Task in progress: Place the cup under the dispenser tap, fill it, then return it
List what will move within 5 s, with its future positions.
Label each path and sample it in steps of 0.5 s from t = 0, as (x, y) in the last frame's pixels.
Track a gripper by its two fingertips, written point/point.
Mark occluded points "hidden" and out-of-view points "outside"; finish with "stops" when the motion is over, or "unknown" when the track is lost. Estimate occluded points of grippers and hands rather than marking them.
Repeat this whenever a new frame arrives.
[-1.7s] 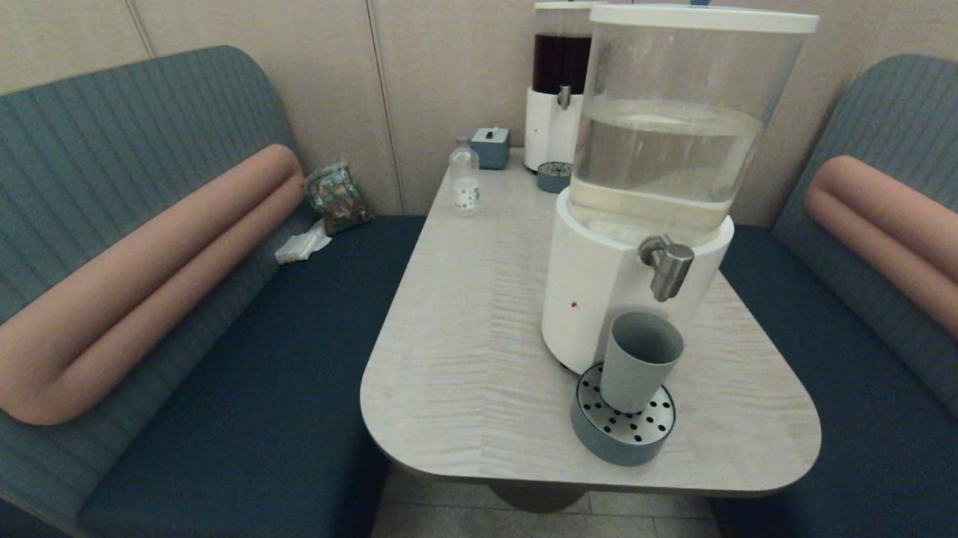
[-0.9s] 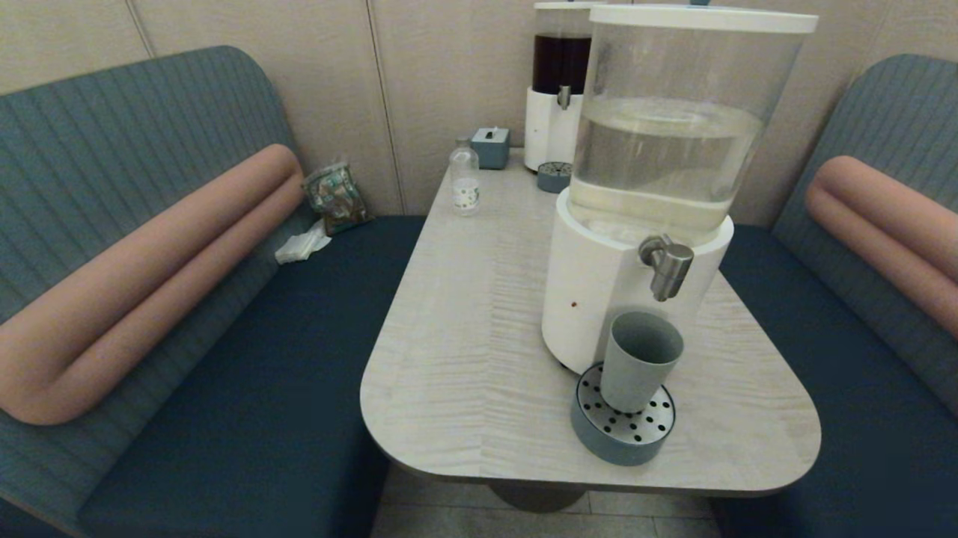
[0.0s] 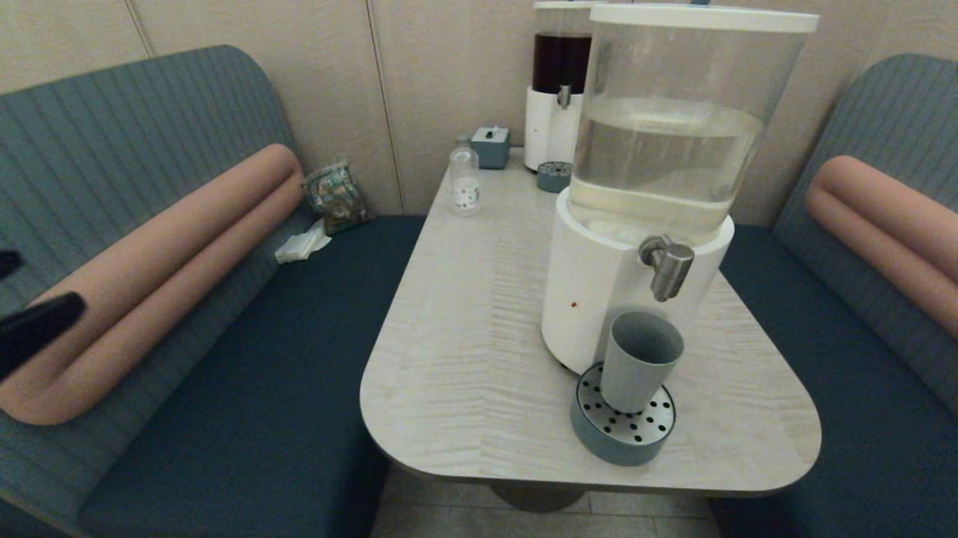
gray plastic cup: (641, 362) (641, 362) (641, 362) (641, 362) (641, 362) (641, 362) (641, 362) (641, 362) (641, 362) (644, 369) (648, 384)
robot's left gripper: (14, 255)/(68, 294) (233, 286)/(273, 377) (368, 285)/(400, 369) (469, 293)/(501, 367) (527, 308)/(564, 376) (566, 318)/(607, 384) (590, 325)/(635, 391) (613, 320)/(662, 383) (633, 324)/(686, 387) (656, 338)/(694, 381) (657, 348)/(694, 389)

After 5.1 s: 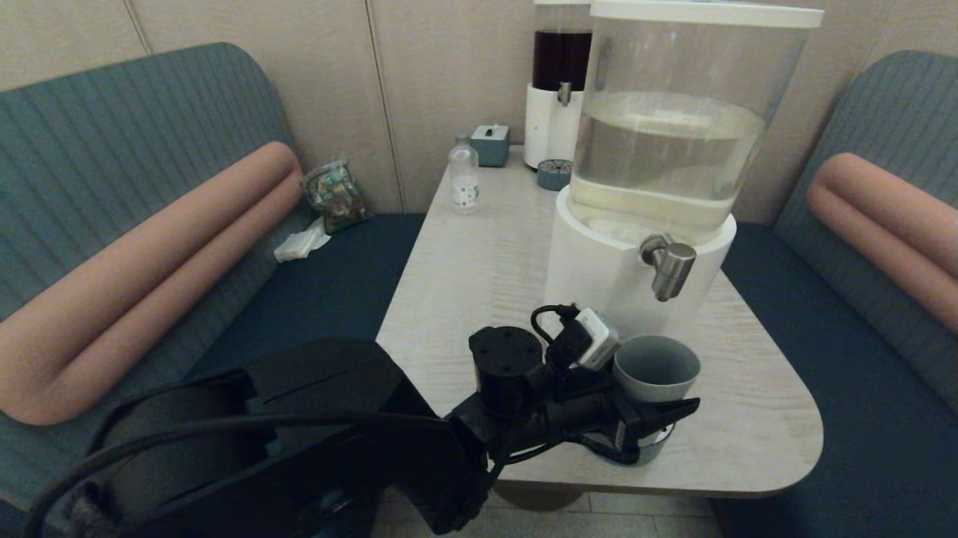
gray plastic cup: (650, 389) (587, 403) (453, 324) (438, 311) stops
robot's left gripper: (651, 352)/(689, 393) (586, 361)/(625, 403) (445, 286)/(478, 305) (435, 282)/(465, 295) (442, 292)/(470, 304) (434, 281)/(472, 294) (425, 277)/(470, 292) (407, 276)/(458, 296) (350, 263)/(409, 293) (226, 251)/(290, 289) (14, 232)/(28, 241)

